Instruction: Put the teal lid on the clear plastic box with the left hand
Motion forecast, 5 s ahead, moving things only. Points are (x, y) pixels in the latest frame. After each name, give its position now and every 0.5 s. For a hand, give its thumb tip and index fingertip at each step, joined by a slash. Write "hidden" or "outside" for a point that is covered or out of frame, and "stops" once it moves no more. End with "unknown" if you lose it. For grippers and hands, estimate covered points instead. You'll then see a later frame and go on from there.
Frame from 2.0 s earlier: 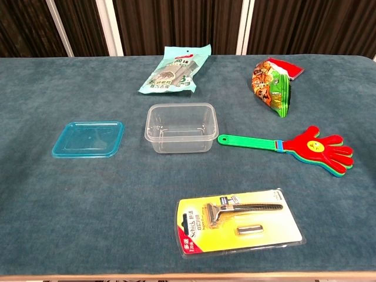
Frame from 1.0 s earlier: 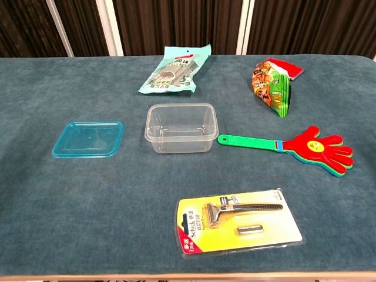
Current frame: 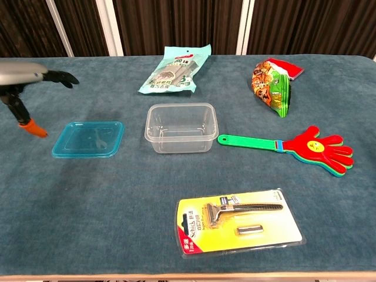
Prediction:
teal plastic lid: (89, 139) (89, 139) (89, 139) (89, 139) (89, 139) (88, 139) (86, 135) (89, 121) (105, 99) (136, 88) (166, 95)
left robot hand: (46, 136)/(72, 88) (73, 154)/(93, 107) (79, 160)/(99, 114) (81, 163)/(100, 119) (82, 164)/(102, 121) (82, 163)/(102, 121) (81, 160)/(99, 118) (86, 147)/(102, 103) (103, 126)/(116, 80) (132, 115)/(146, 68) (162, 123)/(175, 74)

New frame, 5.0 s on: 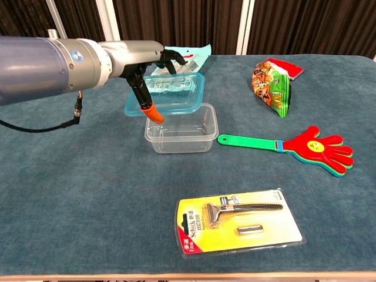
teal plastic lid: (166, 95) (170, 105) (175, 97) (177, 106) (175, 109) (175, 112) (176, 116) (176, 117) (177, 118) stops
left robot hand: (162, 123)/(175, 74) (169, 130)/(176, 86) (177, 122)/(178, 80) (179, 132)/(180, 88) (177, 135)/(179, 90) (176, 138)/(179, 93) (176, 142)/(179, 97) (176, 143)/(180, 98) (178, 145)/(182, 99) stops

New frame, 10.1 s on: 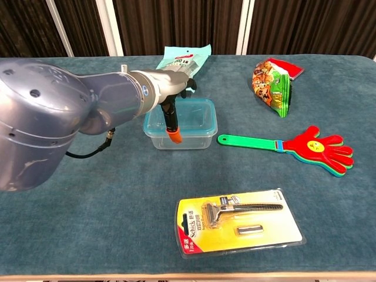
left robot hand: (179, 142)/(184, 98) (178, 141)/(183, 95) (181, 131)/(188, 88) (185, 111)/(191, 81) (183, 85)/(184, 83) (183, 97)/(183, 96) (185, 111)/(186, 110) (186, 115)/(187, 114) (184, 118)/(185, 117) (185, 119)/(186, 118) (188, 117)/(189, 116)

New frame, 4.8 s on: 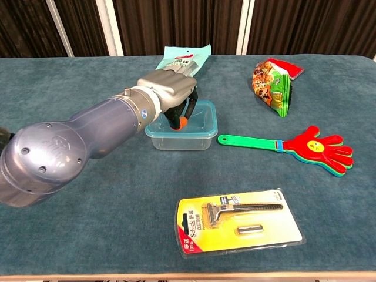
left robot hand: (186, 119)/(187, 118) (191, 113)/(192, 112) (198, 112)/(199, 111) (204, 116)/(205, 115) (206, 119)/(207, 118) (207, 120)/(207, 119) (205, 118)/(205, 116) (204, 107)/(204, 105) (203, 100)/(204, 98) (203, 105)/(204, 103) (205, 107)/(205, 106)

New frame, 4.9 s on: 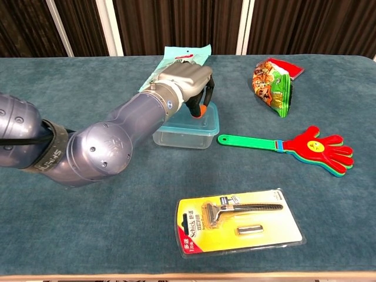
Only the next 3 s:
left robot hand: (205, 107)/(206, 106) (204, 108)/(205, 107) (203, 110)/(204, 109) (206, 97)/(208, 94) (157, 64)/(163, 49) (79, 35)/(88, 5) outside

